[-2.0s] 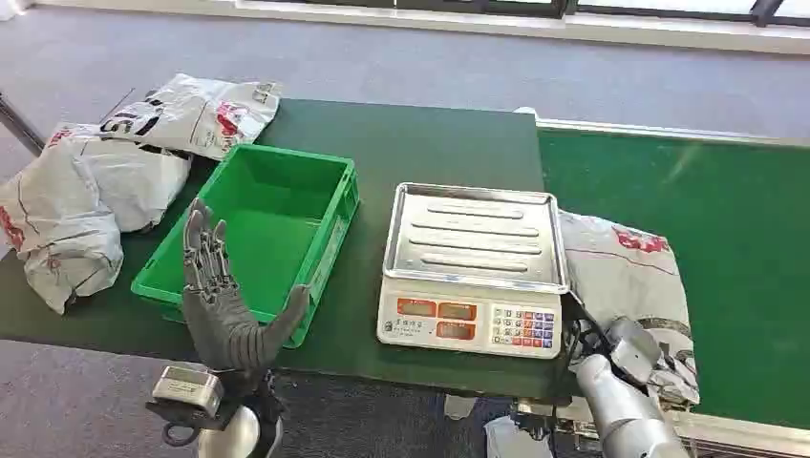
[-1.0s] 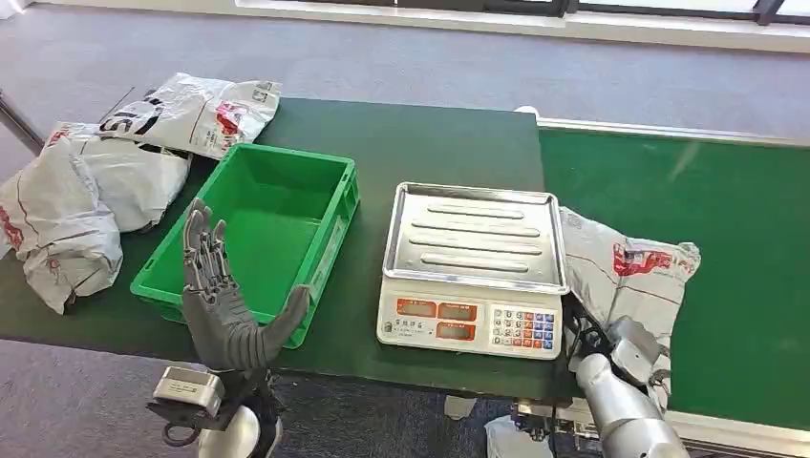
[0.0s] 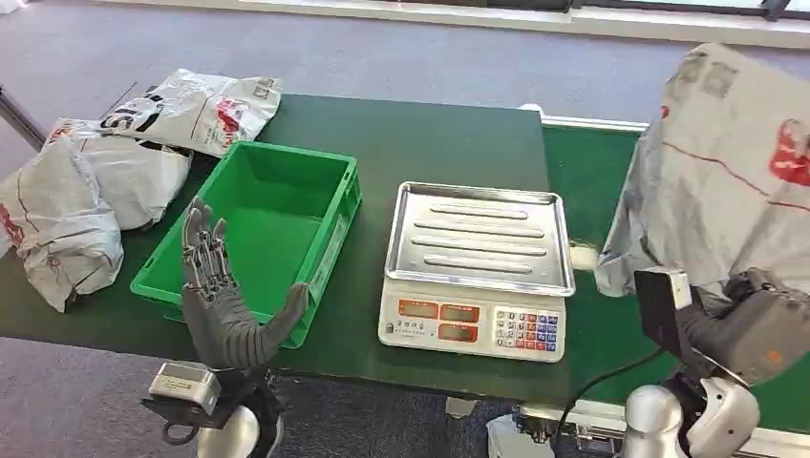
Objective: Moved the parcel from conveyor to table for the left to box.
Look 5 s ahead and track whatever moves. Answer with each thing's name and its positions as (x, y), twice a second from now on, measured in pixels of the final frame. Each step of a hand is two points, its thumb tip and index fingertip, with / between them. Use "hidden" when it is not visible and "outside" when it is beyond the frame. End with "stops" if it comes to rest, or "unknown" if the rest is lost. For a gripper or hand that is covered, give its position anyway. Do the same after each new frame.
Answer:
white plastic parcel with red and black print: (721, 182) (723, 179) (581, 137) (499, 154) (477, 185) (455, 217) (442, 235) stops
left robot hand: (300, 286)/(195, 211) (305, 285)/(201, 209) (323, 281)/(223, 200) (333, 277)/(235, 194) (332, 275)/(234, 193) (331, 274)/(232, 193) (330, 273)/(231, 192) (357, 248)/(285, 160) (414, 229)/(422, 142) (436, 261)/(500, 206) (431, 271)/(495, 241)
right robot hand: (699, 292)/(733, 277) (705, 278)/(745, 265) (523, 210)/(561, 188) (467, 206)/(493, 177) (457, 198)/(491, 159) (447, 191)/(489, 141) (441, 185)/(486, 131) (503, 202)/(595, 134) (605, 221)/(780, 143) (623, 209)/(806, 154) (629, 209)/(808, 161)

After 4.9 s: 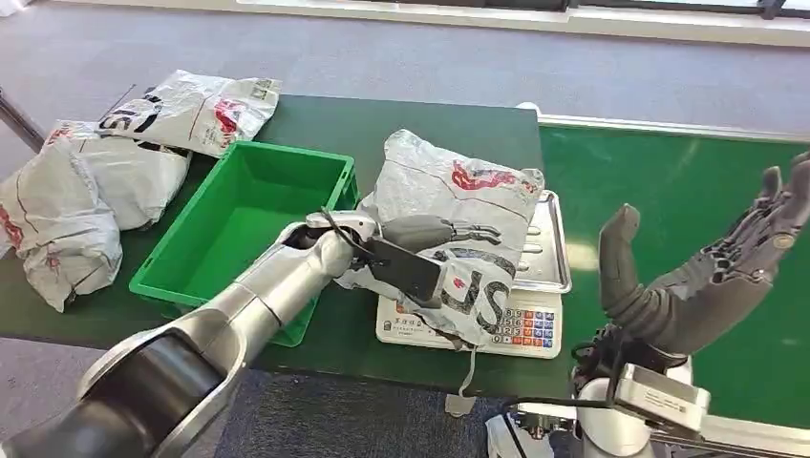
white plastic parcel with red and black print: (442, 235) (442, 235) (444, 234) (435, 229) (424, 211) (398, 174) (346, 158) (312, 173) (263, 188) (241, 187) (239, 186)
left robot hand: (433, 271)/(499, 242) (424, 269)/(480, 239) (427, 277)/(468, 248) (430, 278)/(455, 257) (426, 246)/(440, 228) (388, 176)/(400, 152) (331, 161)/(333, 138) (307, 203)/(296, 181) (266, 228)/(248, 201) (247, 229)/(209, 194) (243, 226)/(197, 181)
right robot hand: (628, 207)/(807, 159) (635, 215)/(808, 168) (636, 216)/(808, 169) (637, 216)/(808, 170) (642, 223)/(808, 188) (657, 237)/(808, 223) (670, 242)/(808, 238) (676, 244)/(808, 244) (665, 235)/(808, 223) (658, 233)/(808, 215) (656, 232)/(808, 214)

